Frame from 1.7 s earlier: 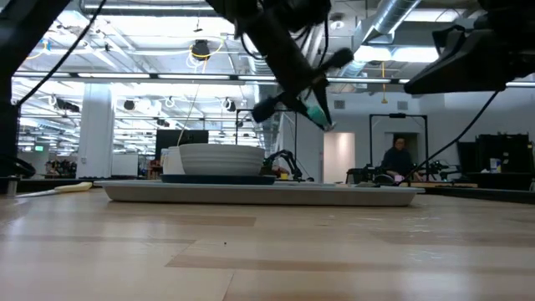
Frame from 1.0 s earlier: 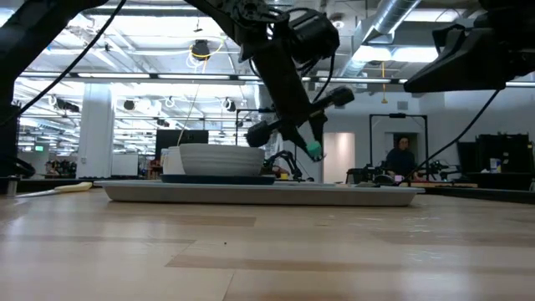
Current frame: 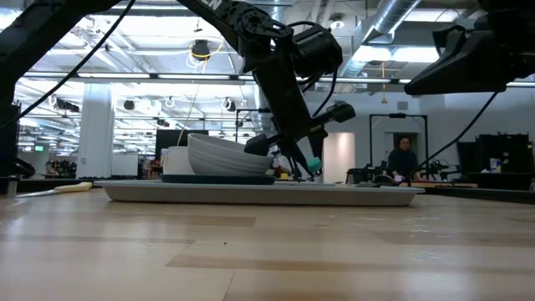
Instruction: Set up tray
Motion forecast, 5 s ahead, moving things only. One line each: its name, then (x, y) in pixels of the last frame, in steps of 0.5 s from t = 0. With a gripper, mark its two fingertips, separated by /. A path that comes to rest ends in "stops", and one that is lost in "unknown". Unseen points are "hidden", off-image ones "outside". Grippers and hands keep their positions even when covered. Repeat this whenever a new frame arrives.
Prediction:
teal-handled spoon: (315, 168) (313, 168) (311, 165) (310, 152) (314, 137) (320, 127) (322, 124) (320, 126) (323, 124) (318, 125) (316, 124)
robot's left gripper: (316, 175)/(320, 173) (315, 175)/(319, 173) (315, 174)/(319, 173) (311, 159)/(315, 158) (331, 137)/(335, 135) (336, 132)/(340, 130) (326, 135)/(330, 133) (327, 134)/(331, 133) (332, 133)/(336, 131) (325, 139)/(329, 137) (317, 142)/(321, 140)

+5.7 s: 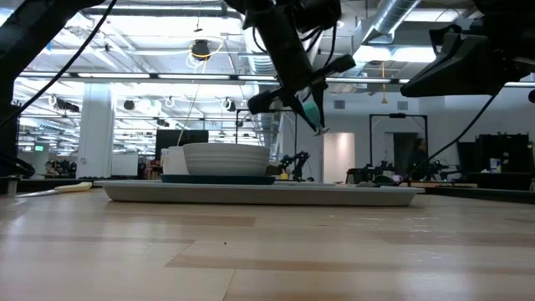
teal-handled spoon: (315, 119) (315, 137) (320, 157) (315, 157) stops
robot's left gripper: (319, 129)/(323, 127) (315, 150)/(320, 149) (320, 166)/(325, 165) (307, 167)/(312, 167) (310, 165)/(314, 165) (306, 166)/(311, 166) stops

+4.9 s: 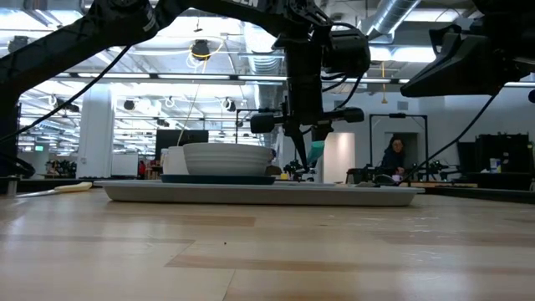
teal-handled spoon: (314, 156) (314, 156) (314, 156) (314, 156) (314, 156) (315, 156) (317, 161) (322, 185) stops
robot's left gripper: (307, 167)/(311, 167) (306, 168)/(310, 167) (306, 168)/(311, 167) (306, 167)/(311, 167) (308, 167)/(312, 167) (308, 167)/(313, 167) (308, 167)/(312, 167) (304, 168)/(314, 167) (305, 169)/(315, 168) (308, 165)/(319, 164) (281, 100)/(289, 98)

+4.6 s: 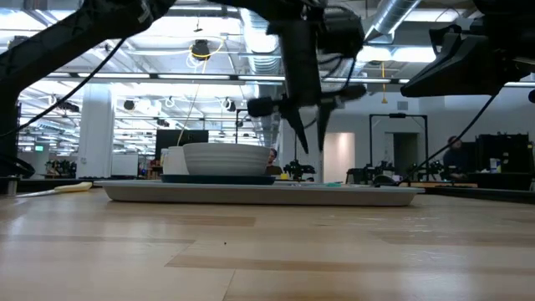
robot's left gripper: (307, 155)/(318, 153) (274, 91)/(281, 89) (253, 68)/(257, 66) outside (103, 80)/(105, 75) (67, 132)/(71, 129) (77, 128)/(79, 125) (94, 121)/(97, 118) (83, 142)/(91, 141) (85, 152)/(94, 153) (52, 169)/(67, 172)
robot's right gripper: (404, 93)/(404, 93) (404, 93)/(404, 93) (404, 92)/(404, 92) (404, 92)/(404, 92) (404, 92)/(404, 92) (404, 92)/(404, 92) (402, 92)/(402, 92) (389, 99)/(388, 99) (375, 97)/(375, 97) stops

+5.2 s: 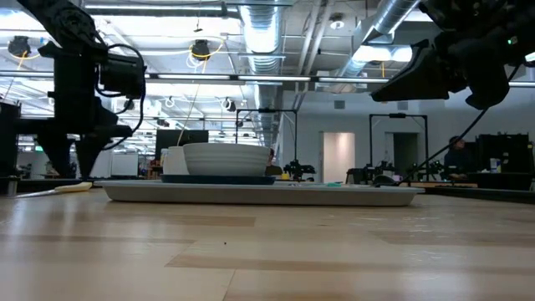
cream-handled knife: (57, 191) (57, 191) (57, 191) (60, 191) (48, 173) (97, 90) (164, 30) hidden hidden hidden hidden
robot's left gripper: (63, 178)/(80, 179) (72, 178)/(89, 179) (59, 193)/(76, 198) (62, 195)/(65, 196) (55, 177)/(58, 178) (107, 97)/(110, 96) (185, 20)/(187, 17) outside outside outside outside
robot's right gripper: (374, 98)/(374, 98) (374, 98)/(374, 98) (374, 98)/(374, 98) (374, 98)/(374, 98) (374, 98)/(374, 98) (368, 81)/(368, 81) (366, 83)/(366, 83) (343, 50)/(343, 50) (338, 37)/(338, 37) outside outside

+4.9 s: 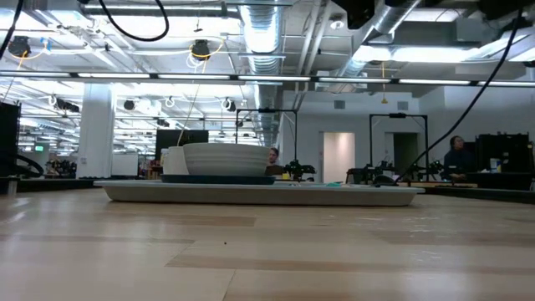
cream-handled knife: hidden hidden hidden hidden hidden hidden hidden (351, 92) (460, 192) (470, 196) (470, 196)
robot's left gripper: outside outside outside outside outside outside outside outside outside outside (225, 73)/(229, 66)
robot's right gripper: outside outside outside outside outside outside (286, 13)/(286, 13) (364, 75)/(364, 75) (384, 92)/(384, 92) (409, 105)/(409, 105) (427, 141)/(427, 141)

